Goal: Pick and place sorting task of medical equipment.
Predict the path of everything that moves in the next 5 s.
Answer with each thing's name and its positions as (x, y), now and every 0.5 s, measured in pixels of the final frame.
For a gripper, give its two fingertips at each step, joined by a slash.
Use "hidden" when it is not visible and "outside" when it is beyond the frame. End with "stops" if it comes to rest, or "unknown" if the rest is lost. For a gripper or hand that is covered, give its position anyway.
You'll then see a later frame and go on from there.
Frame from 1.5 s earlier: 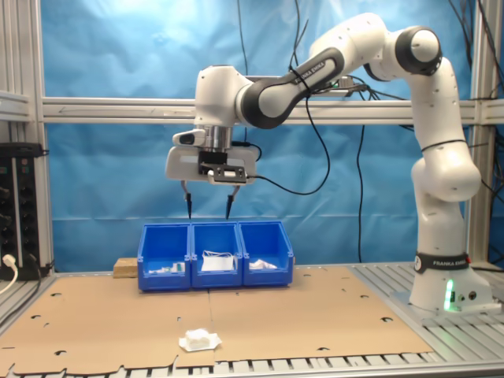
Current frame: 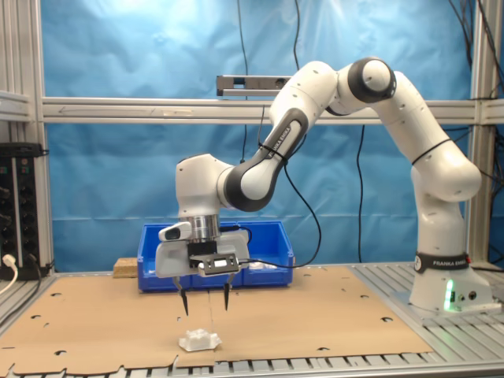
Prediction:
gripper: (188, 314)/(225, 309) (176, 325)/(213, 323) (178, 335)/(214, 332) (178, 337)/(215, 335) (181, 338)/(217, 335) (182, 339)/(218, 336) (186, 342)/(222, 338) (185, 341)/(221, 337) (185, 340)/(221, 337) (190, 340)/(216, 337) (199, 335)/(203, 335)

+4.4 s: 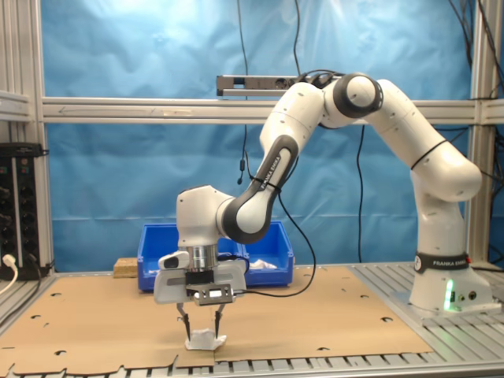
white packaged gauze roll: (205, 340) (203, 339) (204, 318) (215, 280) (232, 237) (246, 204) (249, 215) (252, 225) (254, 232) (257, 230) (257, 229)
gripper: (190, 340)/(216, 337) (196, 335)/(206, 335) (202, 323)/(206, 323) (202, 269)/(206, 269) (224, 212)/(228, 211) (249, 201)/(252, 201) (265, 216)/(268, 216) (256, 226)/(258, 226) (254, 229)/(256, 229) (257, 227)/(259, 227) (258, 226)/(260, 227)

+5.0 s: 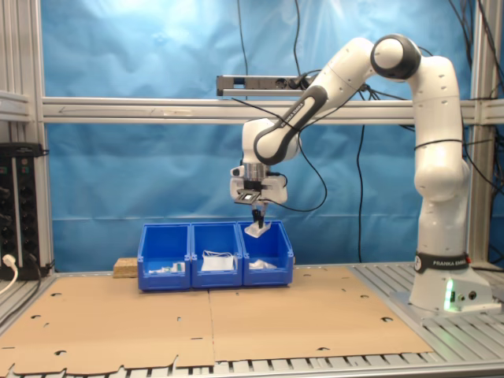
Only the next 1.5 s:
white packaged gauze roll: (257, 229) (260, 254) (261, 259) (261, 259)
gripper: (258, 226)/(260, 227) (251, 225)/(266, 228) (248, 222)/(269, 225) (237, 197)/(263, 200)

